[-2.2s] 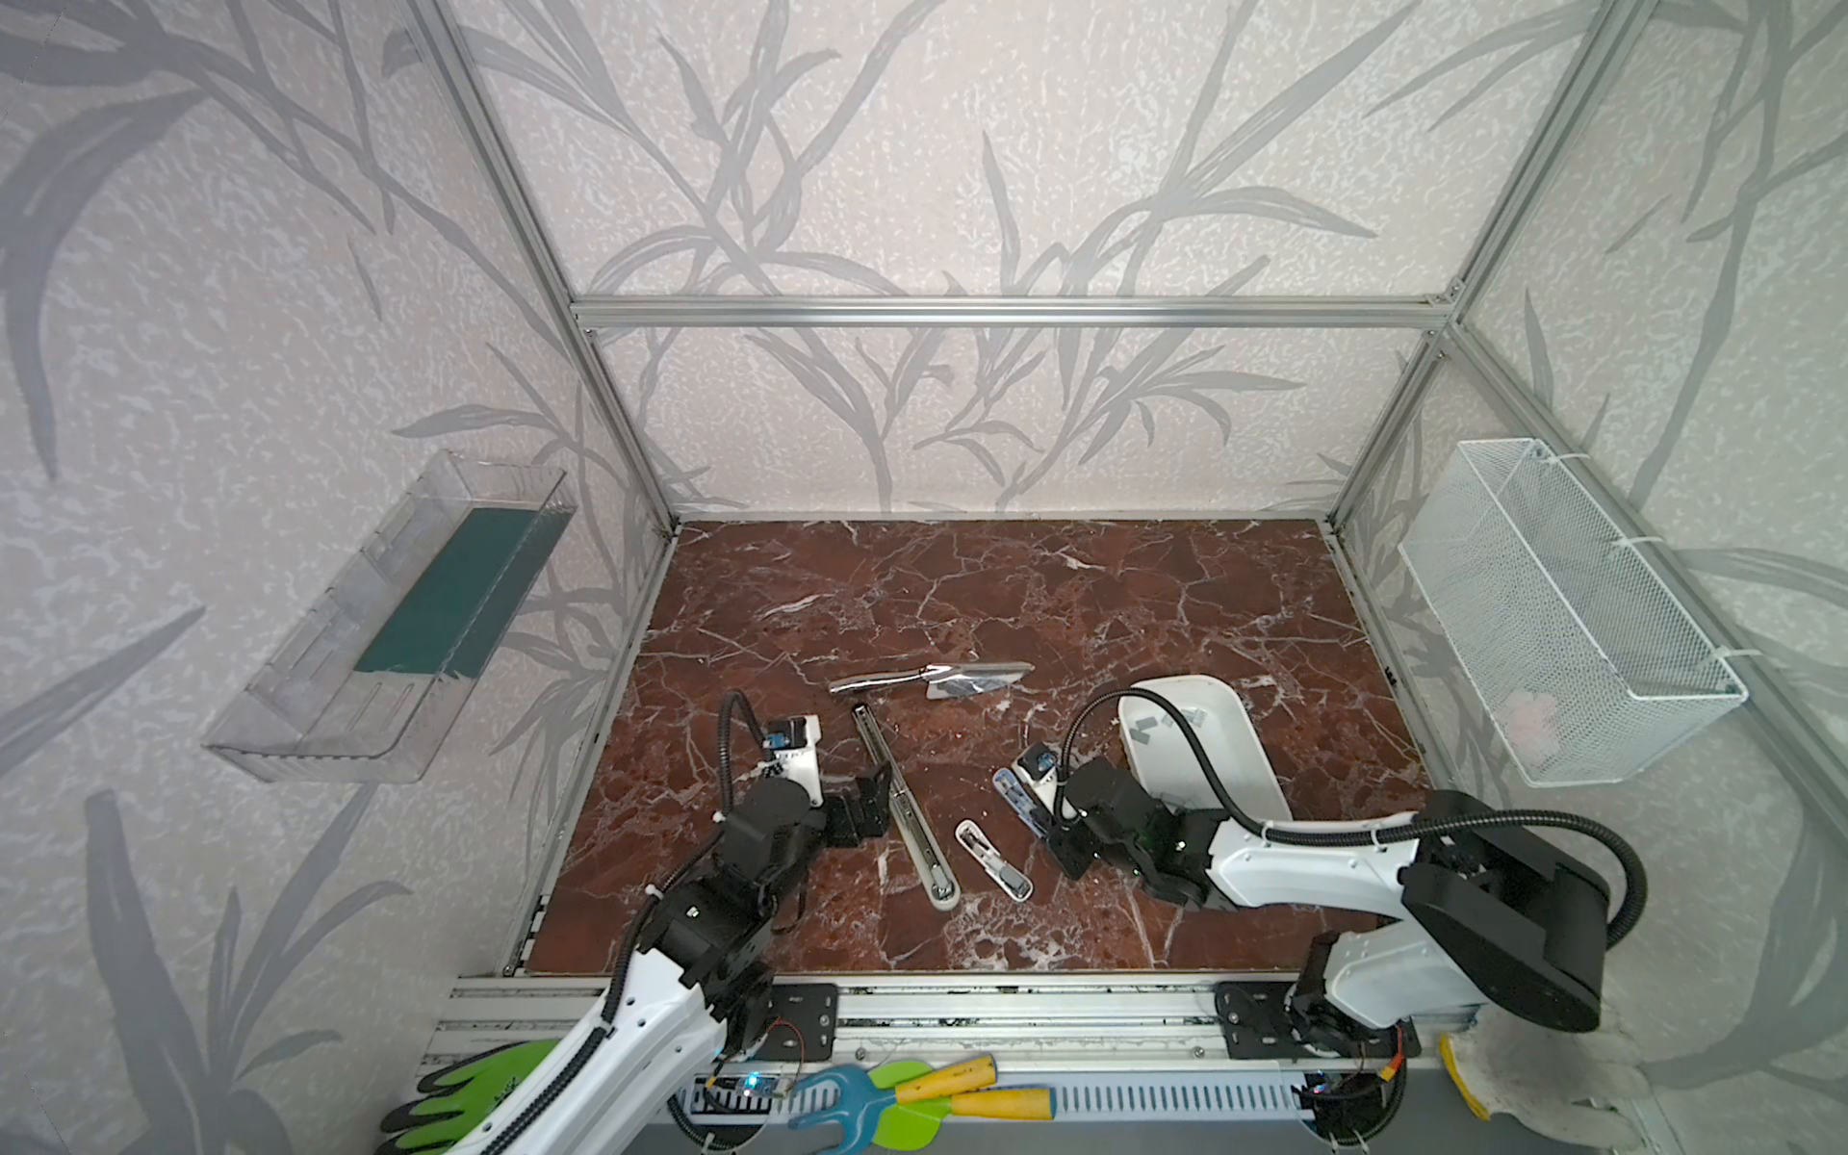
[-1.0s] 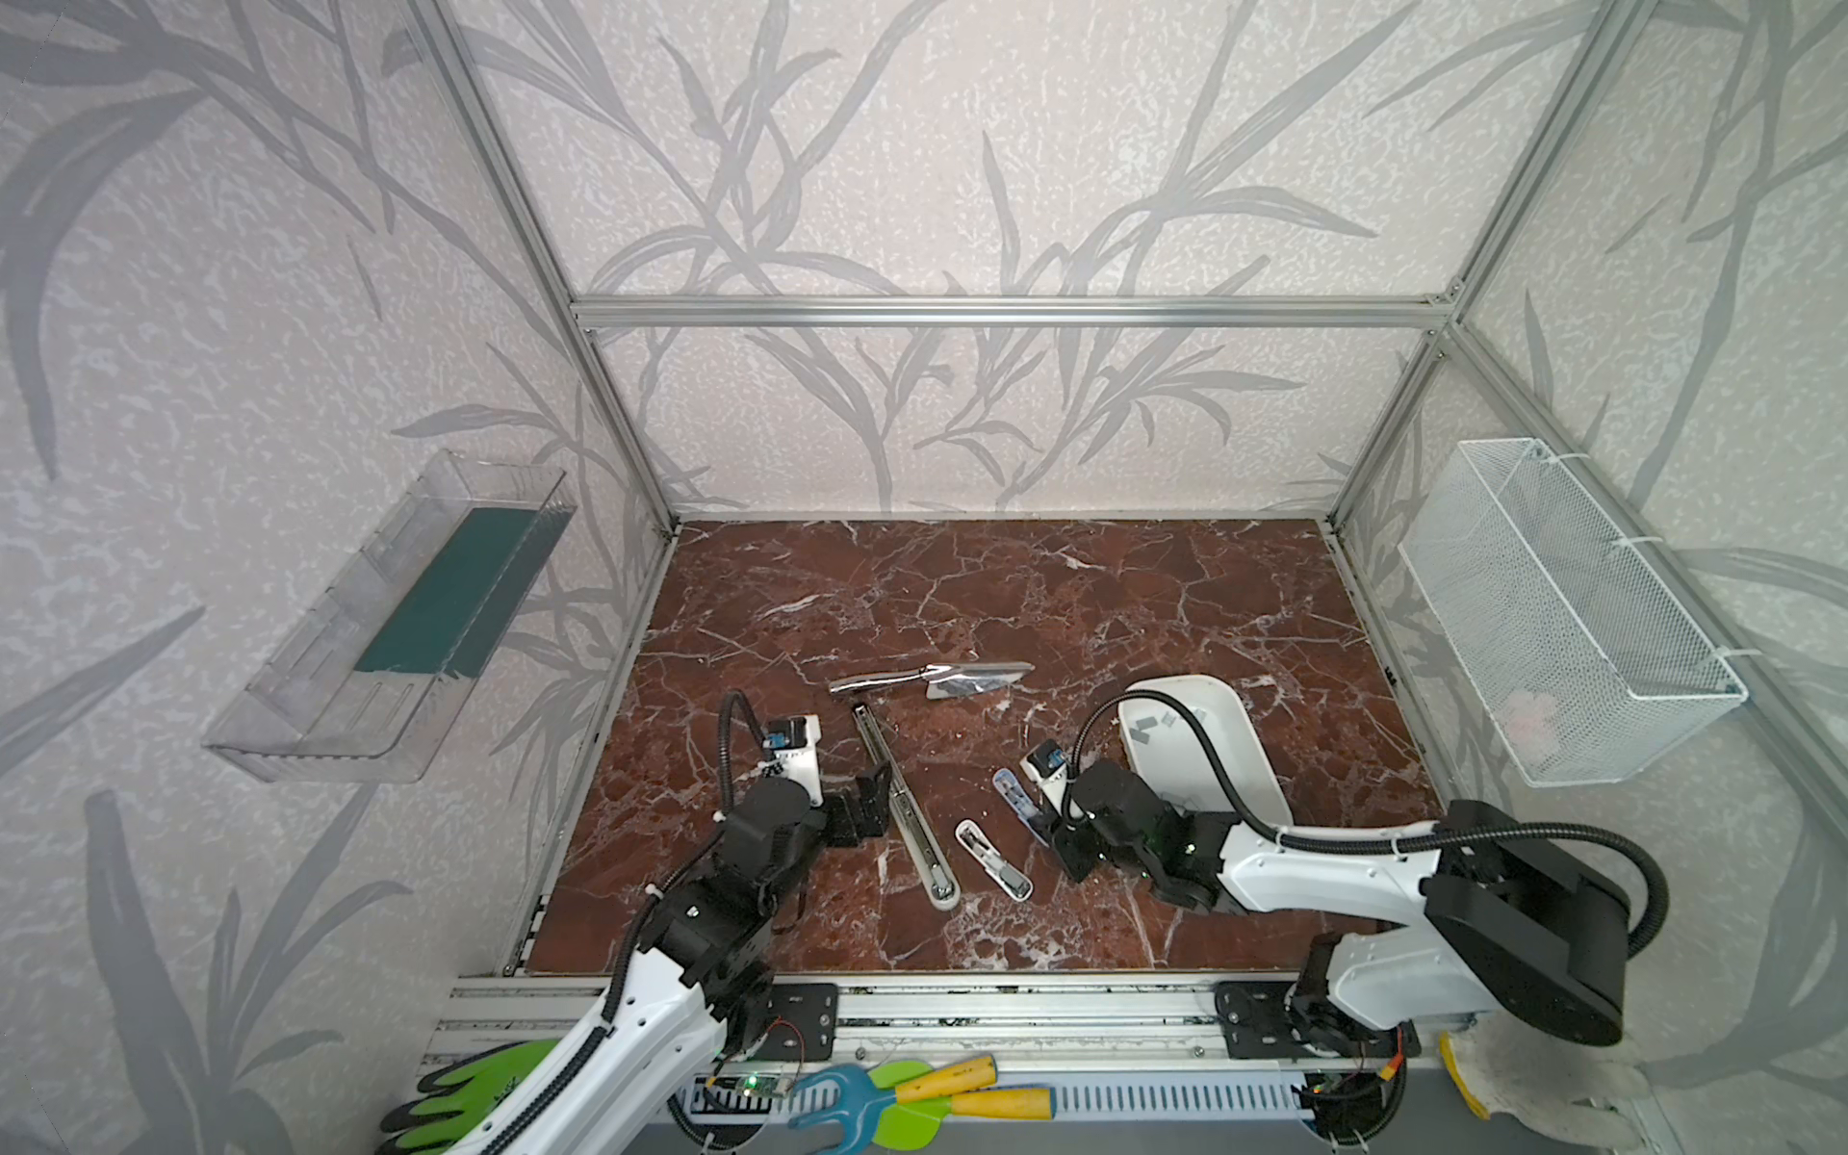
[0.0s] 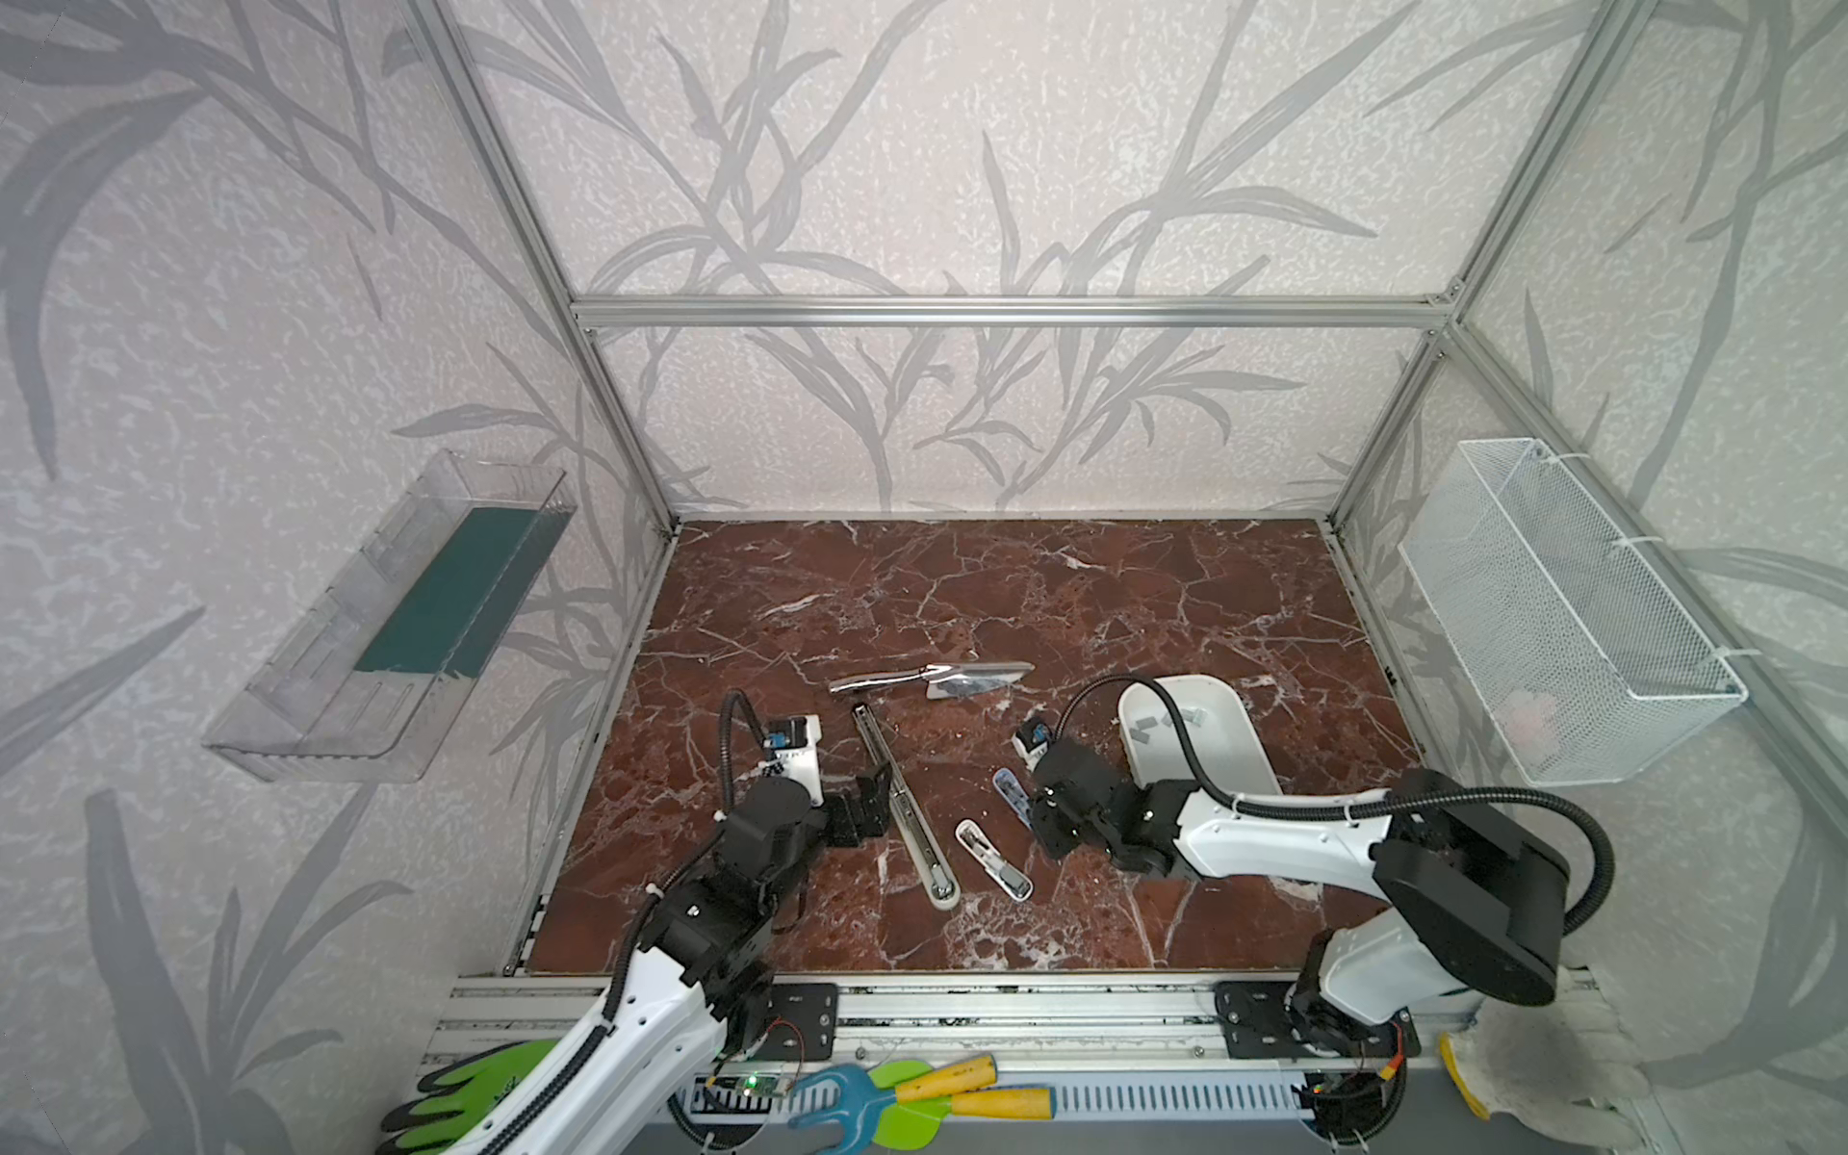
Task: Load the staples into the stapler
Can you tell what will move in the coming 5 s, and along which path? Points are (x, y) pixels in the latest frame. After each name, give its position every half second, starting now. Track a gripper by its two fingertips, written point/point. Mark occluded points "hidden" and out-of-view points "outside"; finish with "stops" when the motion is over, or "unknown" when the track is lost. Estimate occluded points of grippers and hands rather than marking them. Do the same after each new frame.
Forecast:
robot's left gripper: (826, 764)/(890, 766) (826, 764)/(890, 765) (826, 761)/(890, 764) (817, 757)/(872, 757) (869, 755)/(920, 765) (894, 748)/(944, 762) (927, 750)/(977, 767) (951, 757)/(1002, 778) stops
robot's right gripper: (1031, 804)/(1045, 795) (1042, 813)/(1054, 804) (1042, 803)/(1062, 790) (1042, 854)/(1063, 837) (1037, 844)/(1056, 830) (1027, 834)/(1051, 816) (1033, 832)/(1052, 819) (1044, 839)/(1063, 825) (1039, 840)/(1058, 825) (1037, 835)/(1055, 820) (1032, 826)/(1044, 817)

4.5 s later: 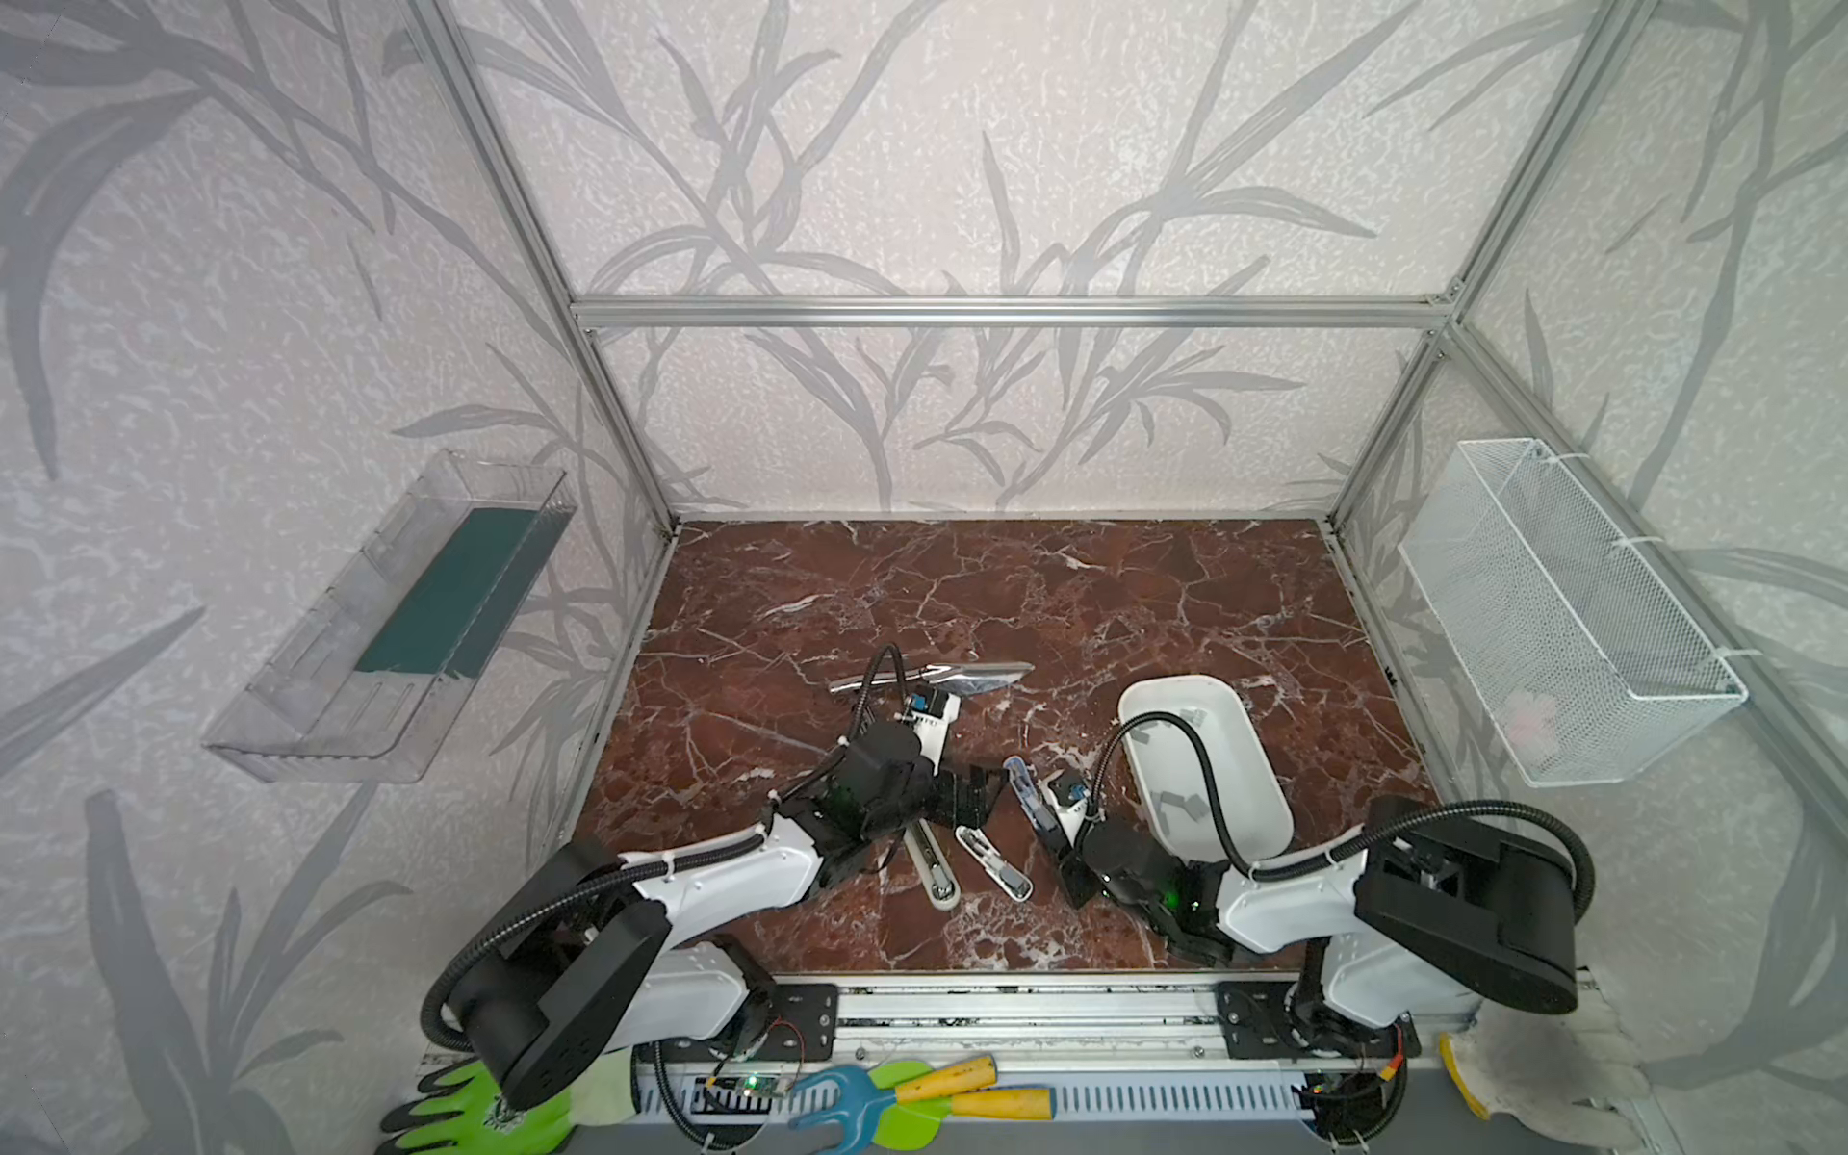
robot's left gripper: (958, 754)/(1008, 776) (960, 754)/(1010, 776) (966, 752)/(1014, 771) (1007, 759)/(1040, 772) (1048, 782)/(1059, 791) (1055, 791)/(1063, 798) (1054, 778)/(1063, 786) (1053, 780)/(1062, 787) (1020, 753)/(1030, 760) (991, 758)/(1002, 765) (988, 758)/(999, 765)
robot's right gripper: (1037, 835)/(1055, 820) (1032, 826)/(1044, 817) (1034, 823)/(1042, 817) (1033, 823)/(1041, 817) (1033, 822)/(1041, 816) (1041, 826)/(1054, 817) (1045, 812)/(1071, 792) (1068, 807)/(1090, 791) (1047, 805)/(1064, 793) (1015, 797)/(1026, 791) (1000, 817)/(1008, 812)

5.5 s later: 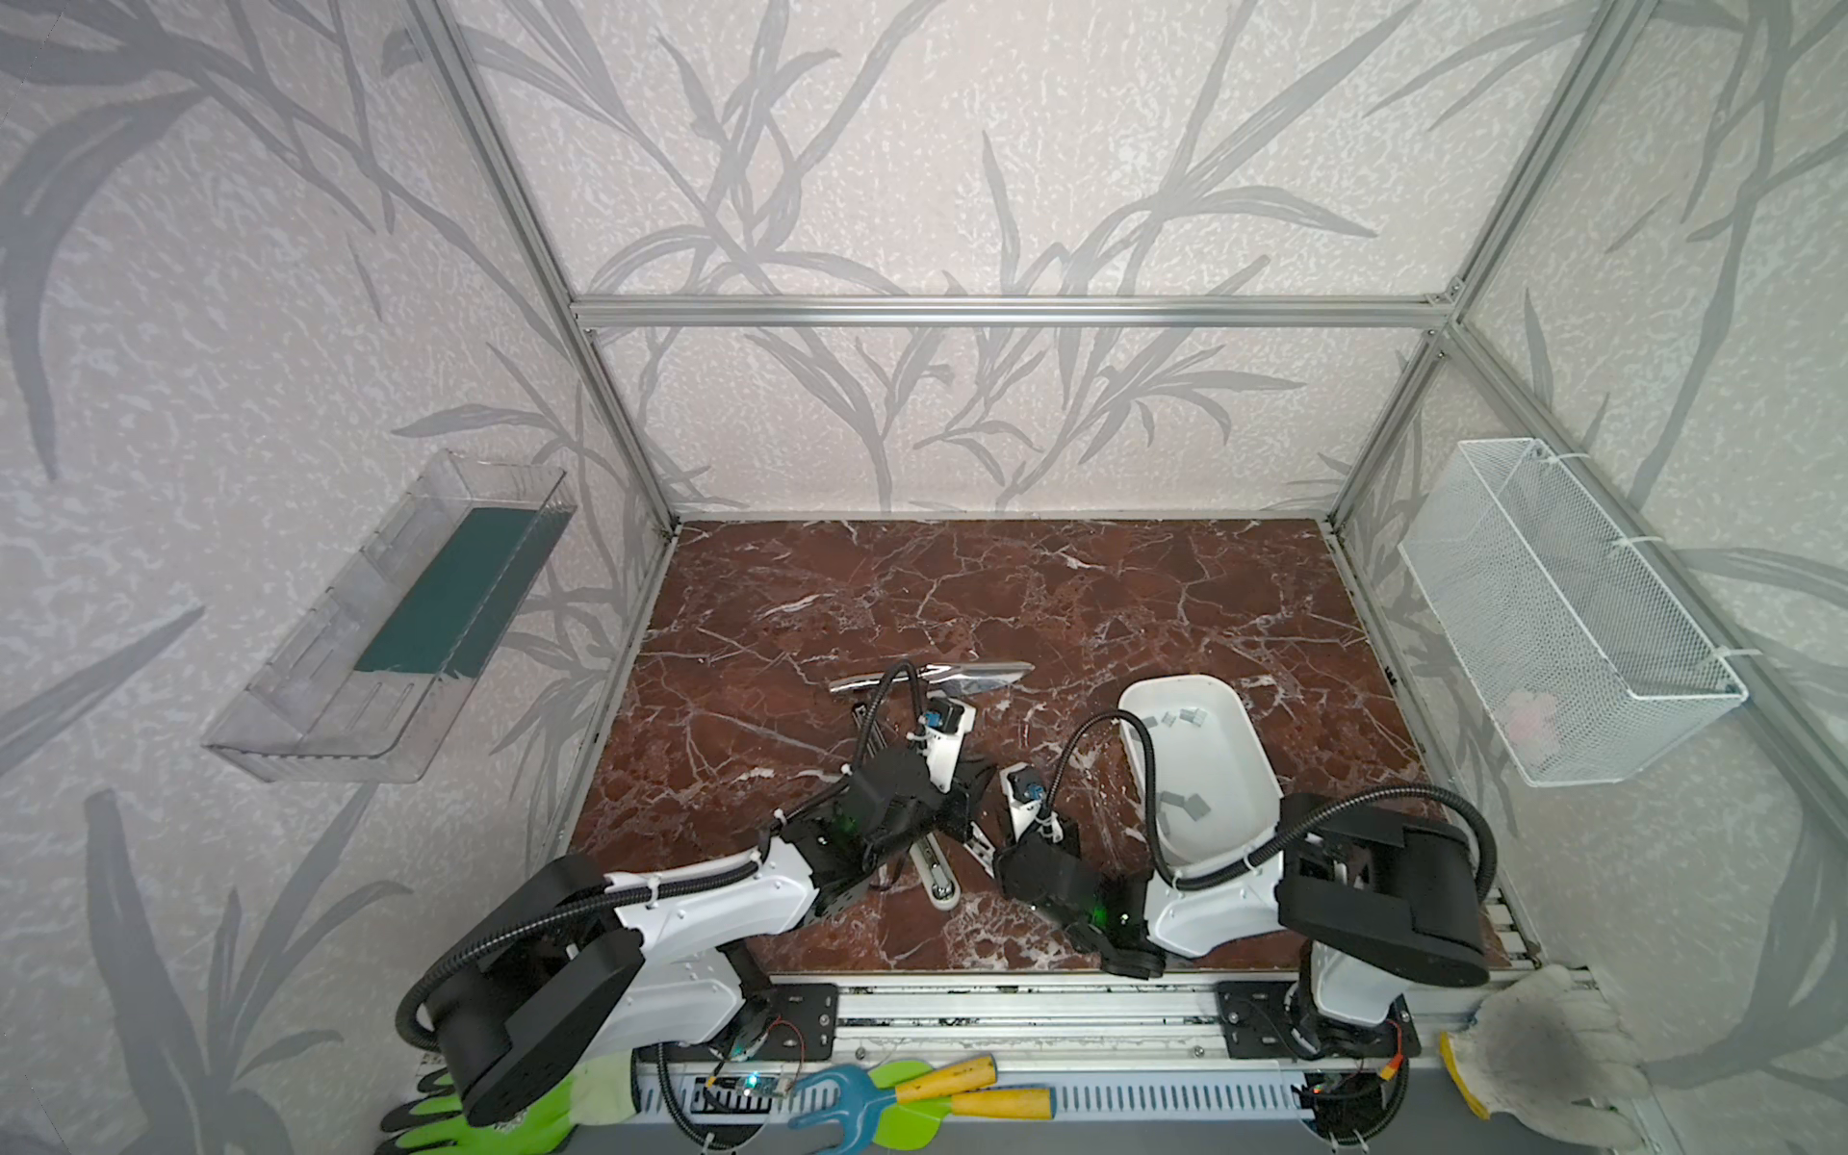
robot's left gripper: (987, 759)/(998, 766) (985, 759)/(997, 766) (981, 757)/(993, 765) (970, 754)/(982, 761) (967, 753)/(980, 760) (937, 746)/(964, 758) (880, 738)/(935, 749) (857, 743)/(921, 744) (827, 736)/(891, 726) (859, 740)/(923, 743) (872, 741)/(934, 747)
robot's right gripper: (998, 818)/(1003, 815) (991, 818)/(1004, 812) (995, 821)/(1039, 801) (1019, 818)/(1050, 807) (1031, 814)/(1055, 807) (1027, 760)/(1042, 756) (1012, 741)/(1035, 732) (1015, 769)/(1050, 745) (1037, 894)/(1056, 867) (1002, 894)/(1019, 869) (1003, 893)/(1017, 873)

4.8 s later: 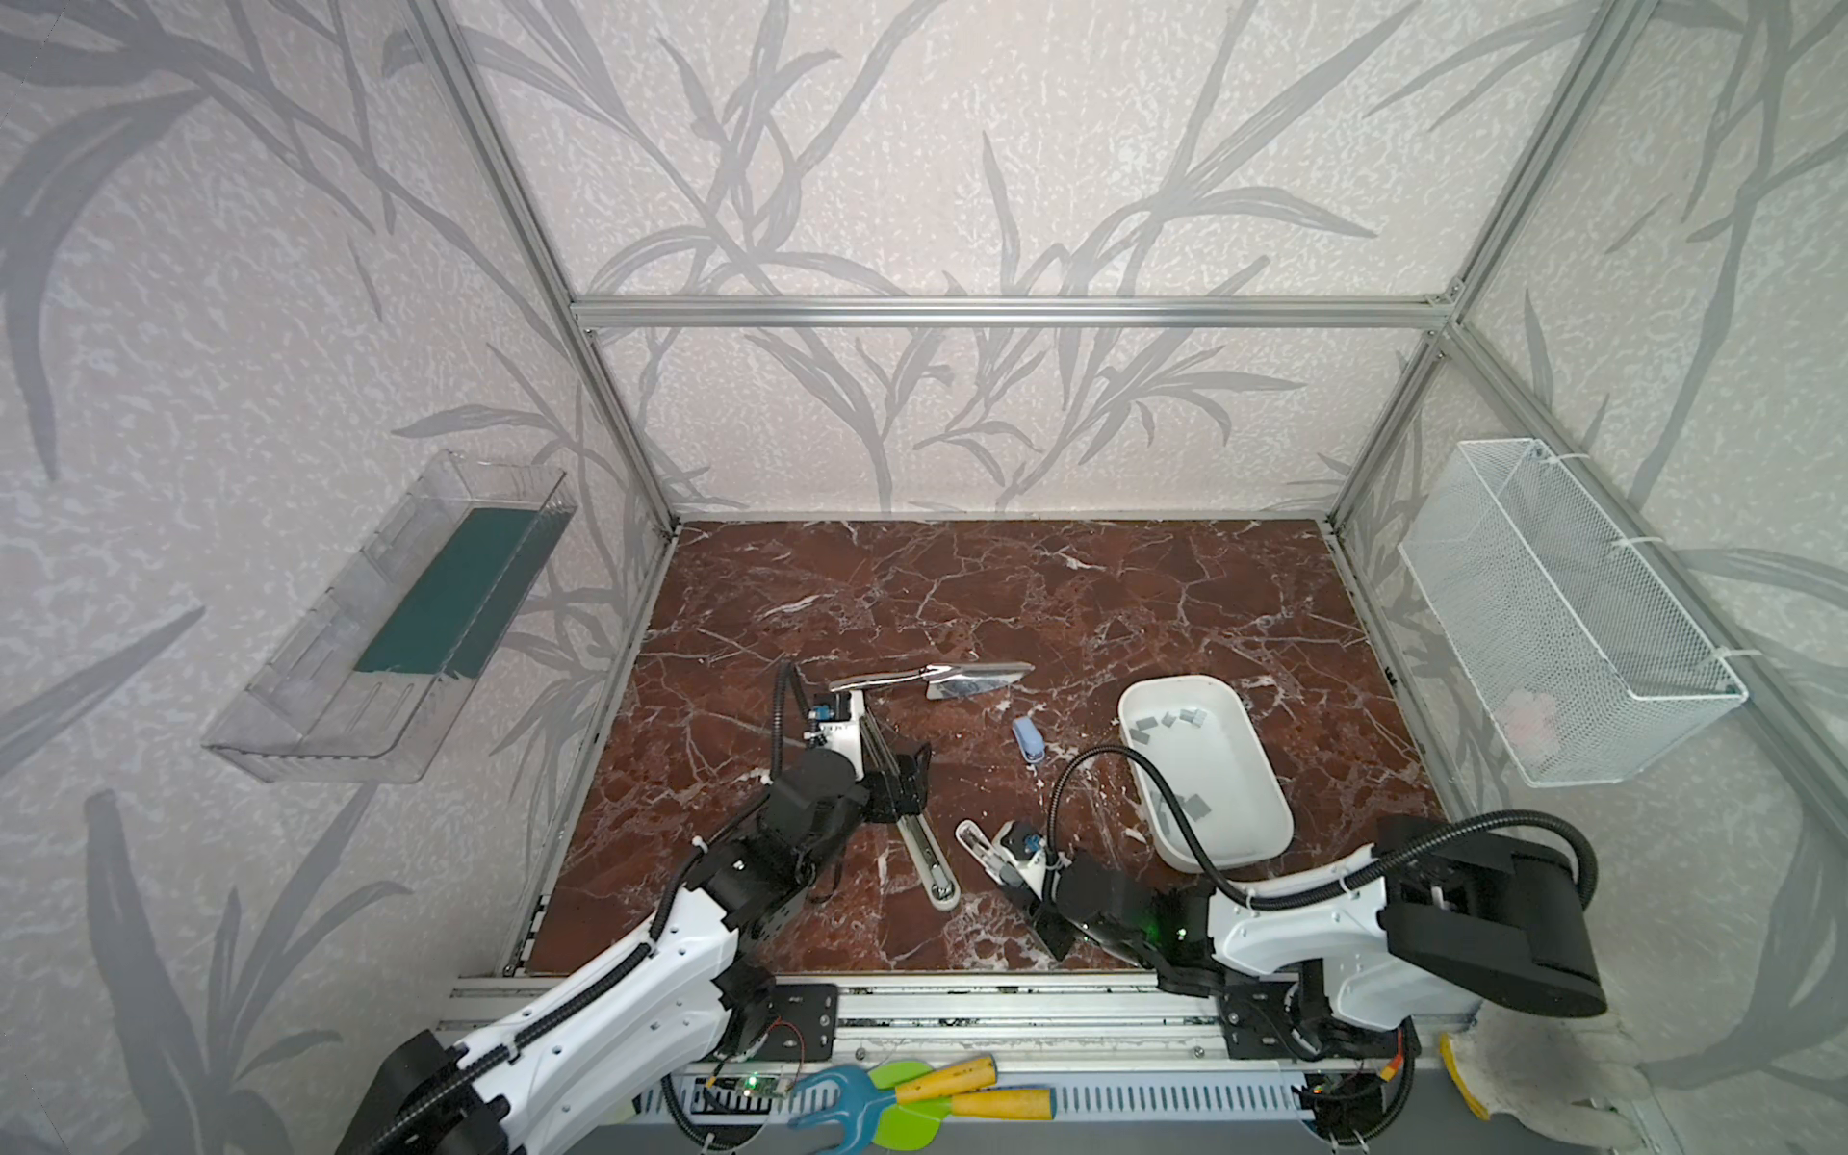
small white stapler: (993, 860) (995, 854) (1001, 828) (1007, 813) (1008, 814) stops
robot's left gripper: (867, 740)/(930, 745) (882, 741)/(941, 749) (915, 751)/(970, 761) (945, 761)/(993, 769) (962, 765)/(1006, 773) (992, 767)/(1025, 778) (1016, 766)/(1037, 776) (1034, 762)/(1051, 773) (971, 751)/(1016, 766) (967, 769)/(1008, 773) (1012, 766)/(1038, 772)
robot's right gripper: (1001, 890)/(1015, 869) (1004, 884)/(1012, 873) (1018, 847)/(1026, 839) (1006, 832)/(1015, 826) stops

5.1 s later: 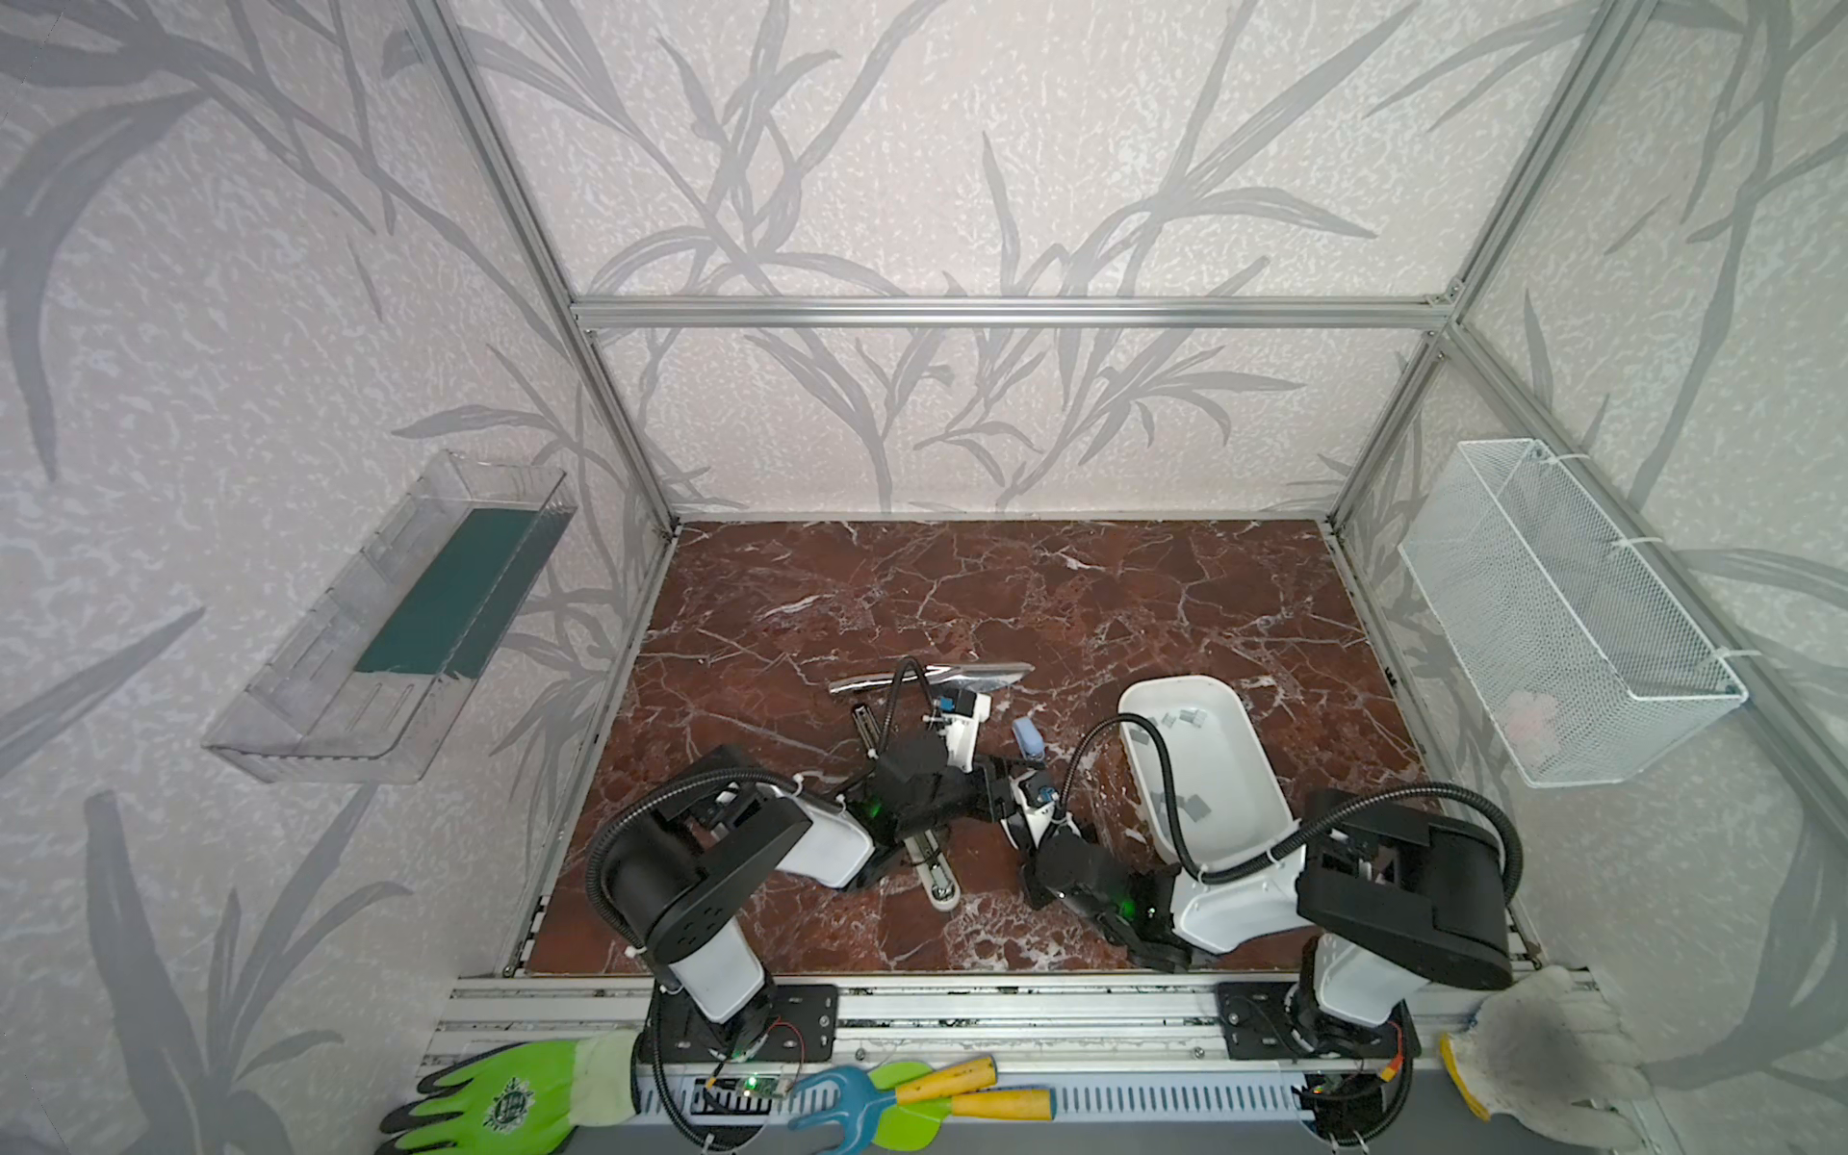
robot's left gripper: (1020, 763)/(1043, 771) (1035, 768)/(1052, 776) (1044, 769)/(1061, 779) (1052, 773)/(1066, 780) (1054, 783)/(1068, 791) (1065, 800)/(1084, 813) (1062, 781)/(1087, 800) (1009, 764)/(1040, 778) (988, 782)/(1015, 793) (991, 792)/(1018, 803) (998, 798)/(1025, 809)
robot's right gripper: (1011, 828)/(1020, 823) (1014, 828)/(1023, 822) (1022, 831)/(1035, 824) (1025, 832)/(1036, 826) (1029, 845)/(1055, 828) (1042, 846)/(1073, 824) (1058, 820)/(1090, 801) (1038, 800)/(1060, 787) (1027, 807)/(1049, 793) stops

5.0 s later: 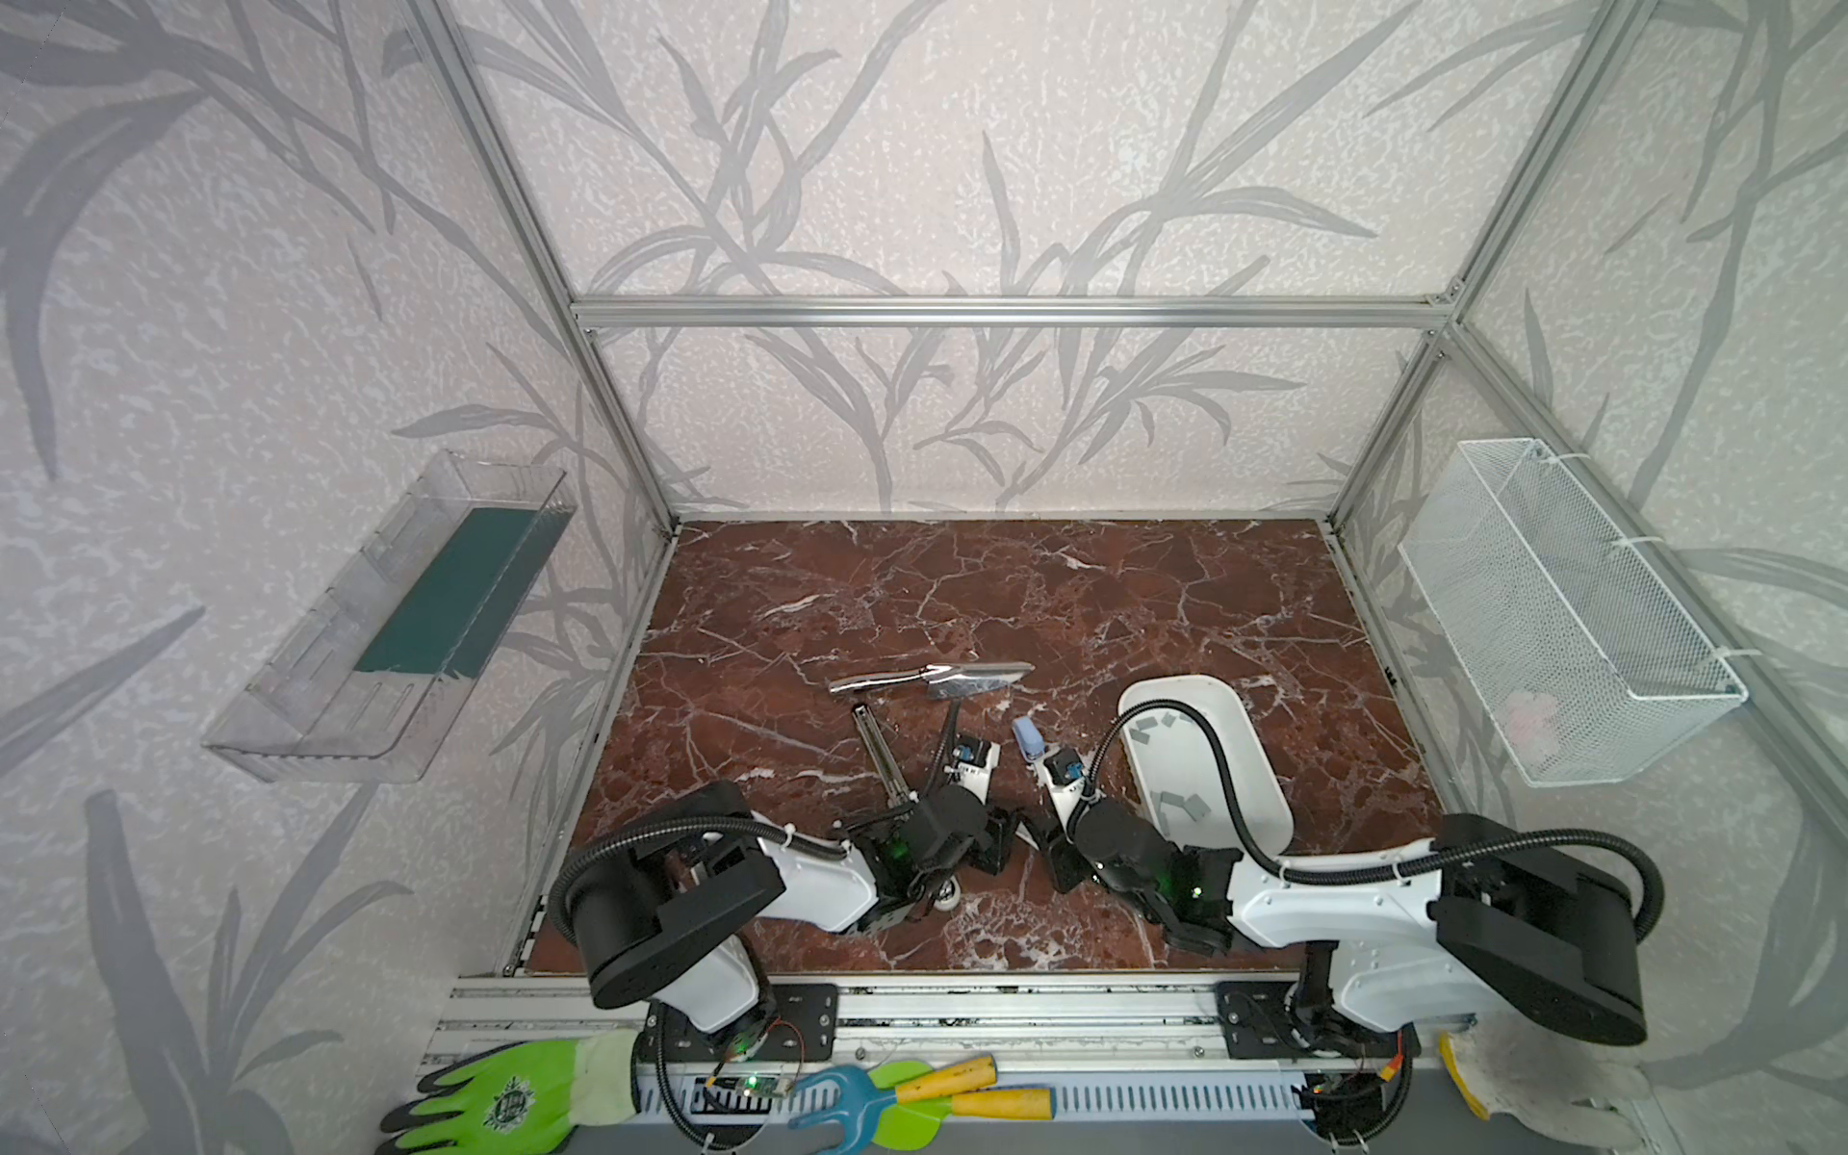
small white stapler: (1031, 834) (1034, 837) (1037, 834) (1037, 829) (1037, 826) (1028, 820) (1005, 780) stops
robot's left gripper: (998, 798)/(1025, 809) (999, 795)/(1026, 806) (1005, 796)/(1032, 807) (1003, 796)/(1030, 808) (1003, 787)/(1033, 801) (936, 737)/(978, 747) (823, 744)/(869, 735) (792, 758)/(832, 741) stops
robot's right gripper: (1022, 817)/(1043, 804) (1037, 823)/(1056, 811) (1031, 837)/(1046, 827) (1029, 827)/(1043, 821) (1022, 829)/(1041, 821) (1011, 831)/(1039, 818) (990, 778)/(1005, 772) (983, 765)/(1012, 753) (950, 819)/(991, 780) (935, 888)/(973, 843) (916, 884)/(945, 851)

